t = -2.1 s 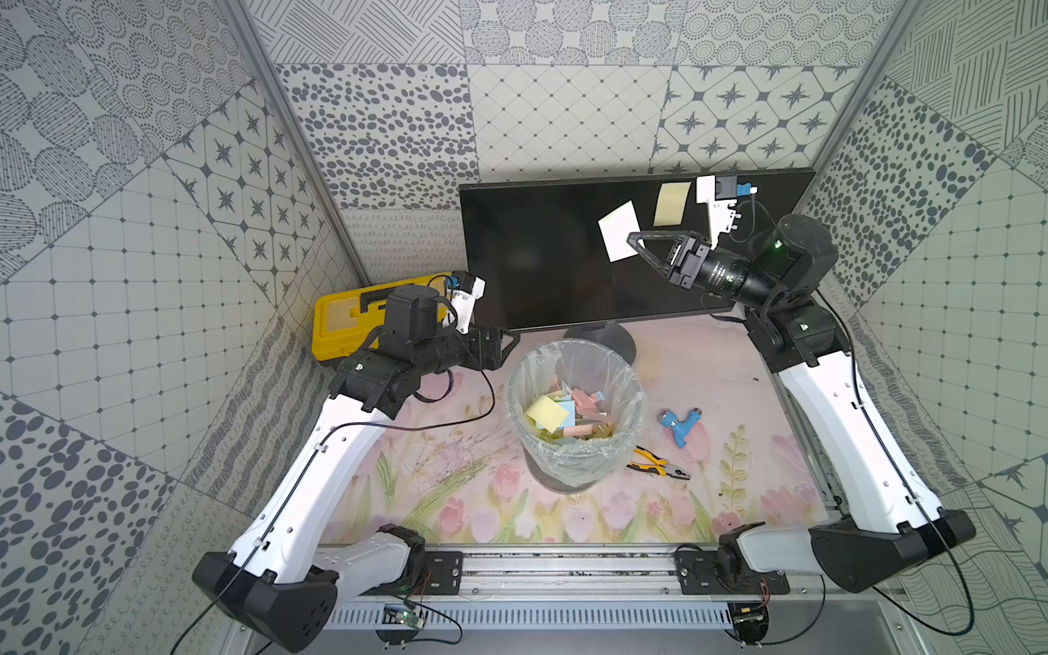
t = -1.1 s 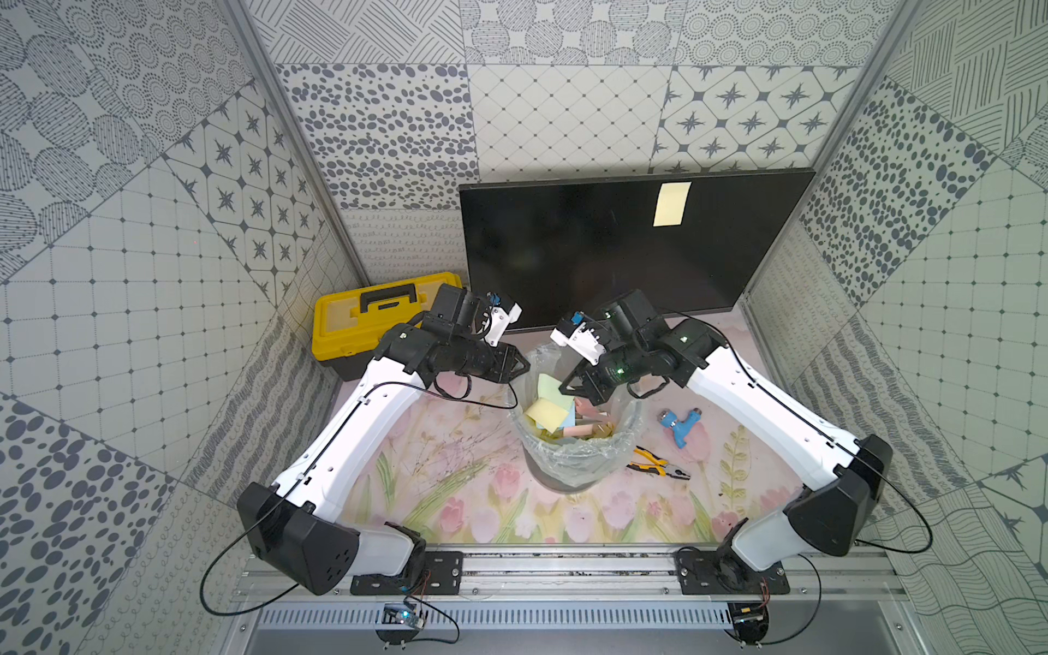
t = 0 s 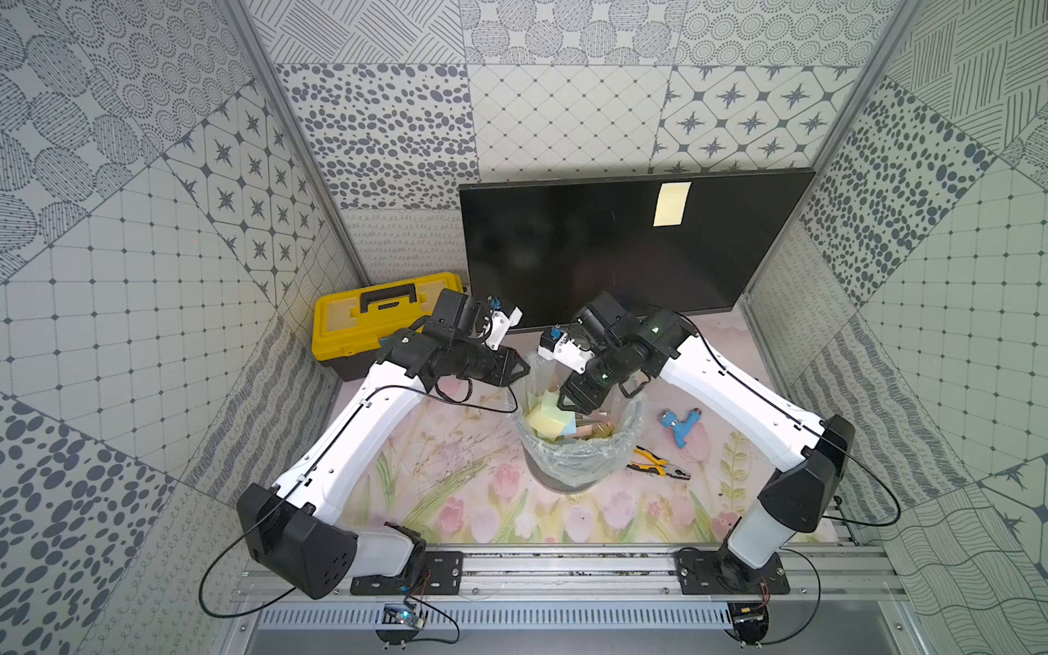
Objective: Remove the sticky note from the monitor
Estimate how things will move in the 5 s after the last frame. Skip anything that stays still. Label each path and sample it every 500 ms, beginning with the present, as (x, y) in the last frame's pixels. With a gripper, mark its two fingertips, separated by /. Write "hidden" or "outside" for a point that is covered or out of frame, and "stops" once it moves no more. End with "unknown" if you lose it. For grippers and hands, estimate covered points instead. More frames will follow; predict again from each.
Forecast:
robot's left gripper: (521, 363)/(530, 366) (508, 352)/(532, 361) (484, 318)/(524, 329) (478, 310)/(520, 317) (482, 314)/(523, 318) stops
robot's right gripper: (559, 408)/(573, 387) (567, 378)/(590, 348) (631, 302)/(668, 288) (704, 269)/(730, 281) (713, 262)/(719, 282) (690, 220)/(689, 240) (678, 205)/(675, 222) (678, 208)/(676, 216) (677, 208)/(677, 218) (680, 211)/(681, 217) (679, 217)/(679, 217)

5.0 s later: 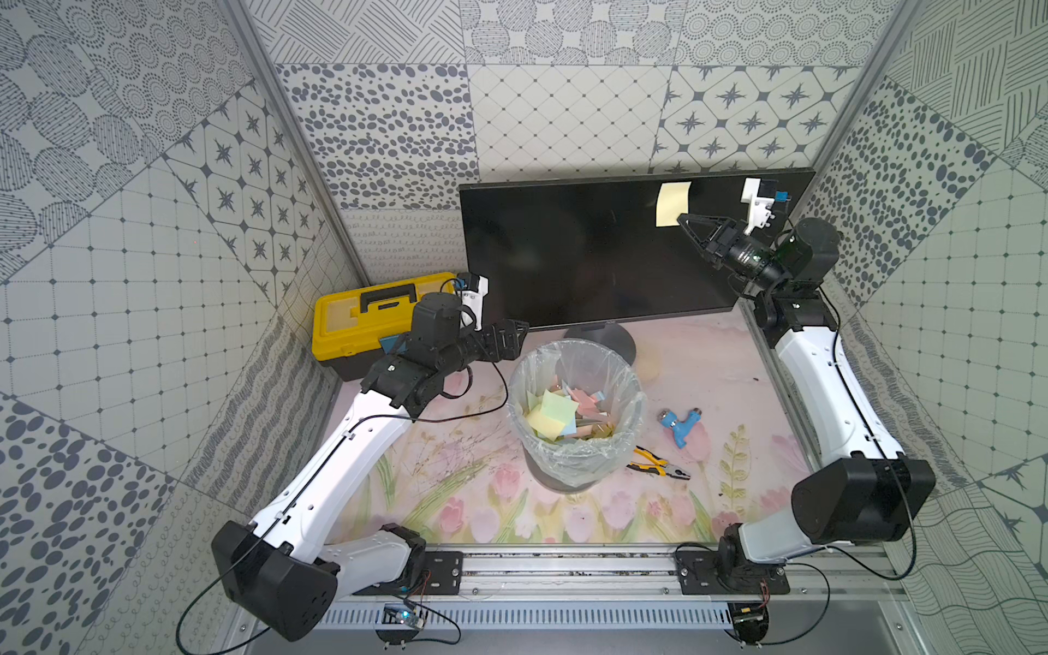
yellow sticky note: (671, 203) (673, 195) (664, 204) (634, 247) (587, 337) (561, 391) (558, 403) stops
robot's left gripper: (485, 320)/(525, 323) (485, 321)/(525, 324) (485, 322)/(525, 325) (480, 331)/(520, 334) (493, 347)/(526, 351) (501, 353)/(530, 357) (497, 353)/(530, 357) (467, 343)/(507, 345) (420, 354)/(462, 344) (401, 377)/(441, 363) (407, 390)/(445, 378)
robot's right gripper: (679, 217)/(679, 218) (681, 209)/(681, 209) (680, 211)/(681, 211) (648, 262)/(649, 262) (602, 347)/(603, 347) (569, 408)/(570, 407) (569, 405)/(591, 380) (594, 354)/(626, 324) (665, 335)/(710, 332) (687, 373)/(728, 382) (672, 376)/(711, 380)

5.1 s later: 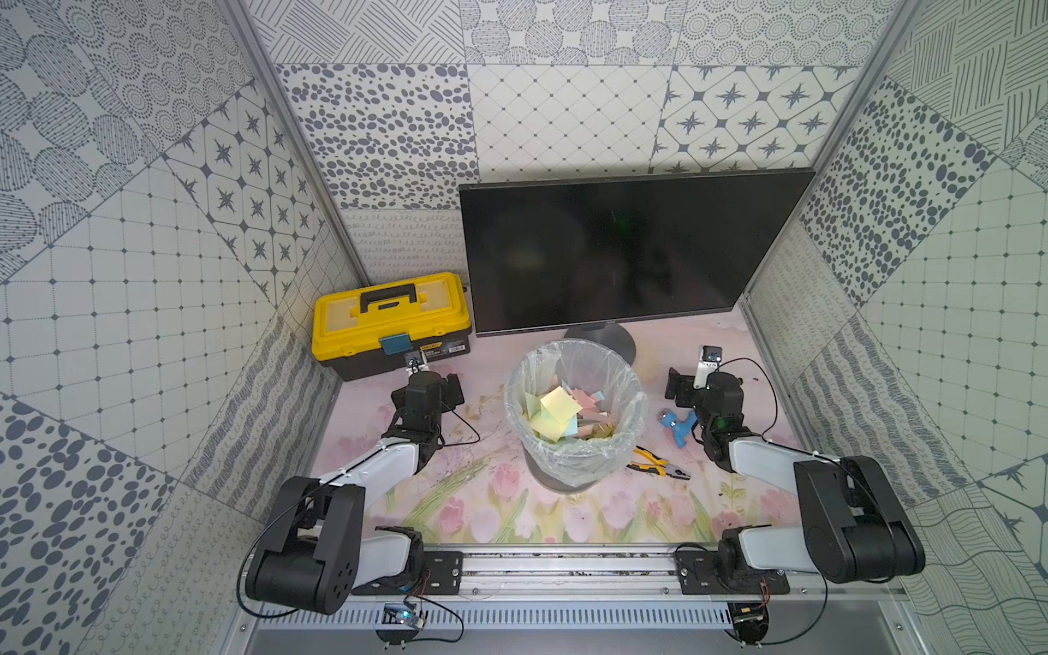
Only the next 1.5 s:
robot's left gripper: (408, 386)/(447, 375) (420, 370)/(460, 367) (431, 386)/(468, 386) (428, 383)/(465, 383)

